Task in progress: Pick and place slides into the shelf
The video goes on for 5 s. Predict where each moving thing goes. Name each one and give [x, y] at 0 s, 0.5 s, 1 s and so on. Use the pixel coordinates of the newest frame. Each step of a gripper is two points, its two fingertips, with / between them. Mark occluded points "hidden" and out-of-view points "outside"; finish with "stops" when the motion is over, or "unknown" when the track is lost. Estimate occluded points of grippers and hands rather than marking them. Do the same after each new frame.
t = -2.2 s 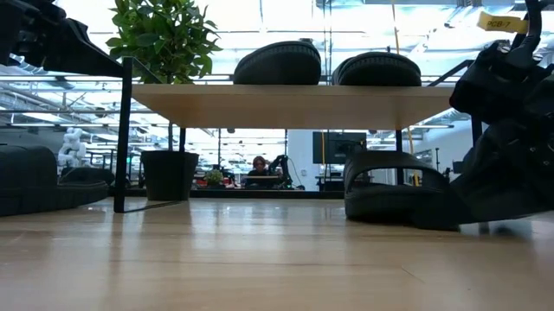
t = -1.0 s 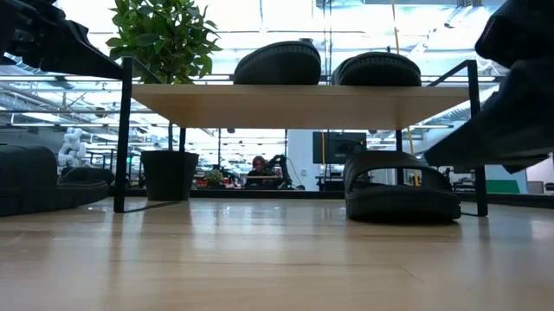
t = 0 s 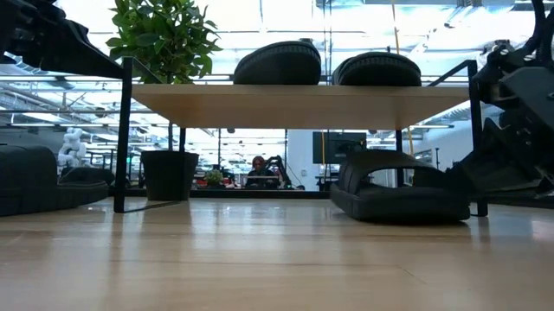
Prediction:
robot's left gripper: [128, 75]/[127, 75] [128, 75]/[127, 75] [109, 49]/[108, 49] outside outside outside outside outside outside outside outside
robot's right gripper: [426, 194]/[426, 194] [416, 120]/[416, 120] outside outside [470, 4]/[470, 4] [468, 28]/[468, 28] [482, 7]/[482, 7] outside [458, 0]/[458, 0] [451, 15]/[451, 15] [453, 8]/[453, 8]

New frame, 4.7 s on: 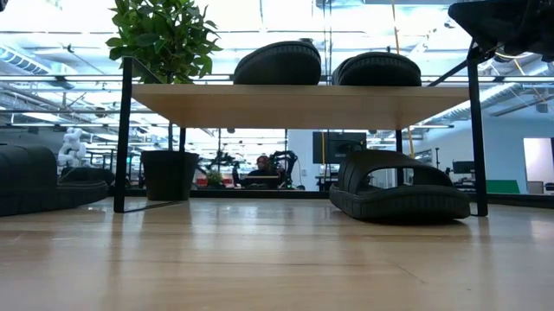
robot's left gripper: outside outside [146, 57]/[146, 57] [113, 69]/[113, 69] [73, 83]/[73, 83] [13, 64]/[13, 64] [29, 67]/[24, 65] outside [35, 118]/[20, 98] [29, 145]/outside [29, 145]/outside
robot's right gripper: [452, 12]/[452, 12] [453, 6]/[453, 6] [453, 7]/[453, 7] [453, 6]/[453, 6] [452, 8]/[452, 8] [453, 5]/[453, 5] outside stops

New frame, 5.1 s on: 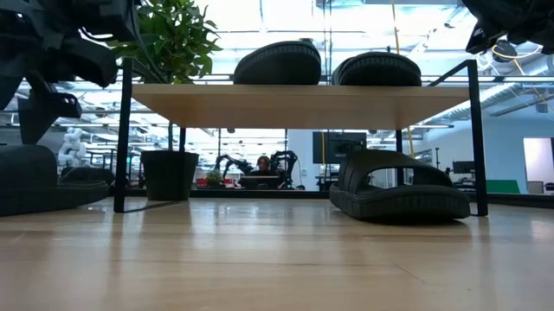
black slide sandal: [42, 182] [42, 182] [40, 180] [35, 136] [35, 58] [46, 12] [77, 23] [96, 115] [108, 169] [116, 193] [117, 195]
robot's left gripper: [28, 145]/outside [24, 158]/outside outside outside outside outside outside outside [89, 108]/[82, 105] [154, 130]/[112, 119] [113, 50]/[47, 38]

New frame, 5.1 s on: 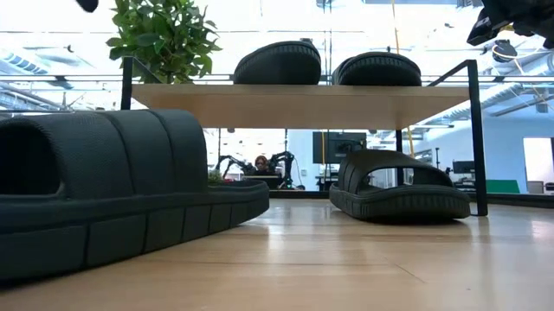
black slide sandal: [117, 195] [117, 195] [117, 195] [117, 195] [123, 190] [164, 162] [226, 162] [239, 173] [241, 177] [243, 181] [246, 185]
robot's left gripper: [97, 16]/outside outside [79, 10]/outside [111, 97]/[28, 183] [143, 154]/[126, 177] [206, 155]/[206, 156] [245, 158]/[245, 158] [258, 166]/[258, 166] [258, 173]/[259, 179] [257, 165]/[262, 188] [264, 121]/[266, 146]

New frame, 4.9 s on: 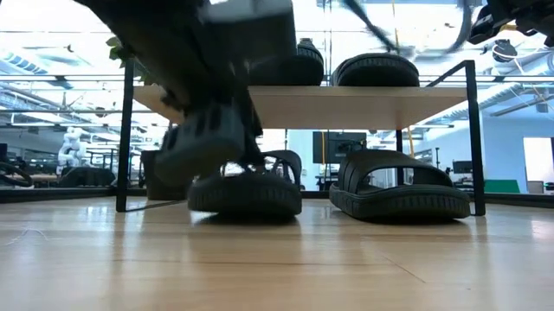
black slide sandal: [245, 185] [249, 187] [249, 187] [250, 187] [255, 187] stops
robot's left gripper: [262, 136]/[264, 163] [257, 88]/[257, 105] [240, 148]/[237, 149] [243, 191]/[243, 191] [236, 221]/[236, 221] [255, 185]/[255, 185] [329, 55]/[329, 55] [327, 64]/[327, 64] [296, 62]/[296, 62] [292, 49]/[292, 49] outside

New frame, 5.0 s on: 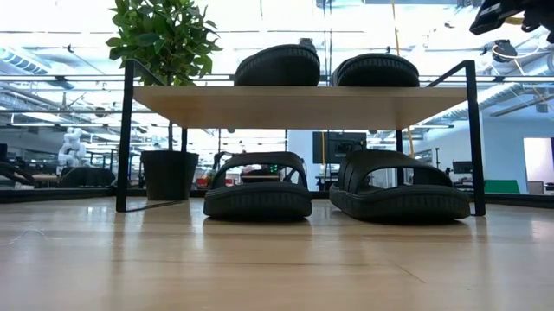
robot's left gripper: outside [190, 28]/[190, 28] outside outside [123, 2]/[123, 2] [127, 27]/[127, 27] [120, 69]/[120, 69] stops
robot's right gripper: outside outside [441, 11]/[441, 11] [449, 16]/[449, 16] [457, 5]/[457, 5] [450, 28]/[450, 28] [448, 24]/[448, 24] stops

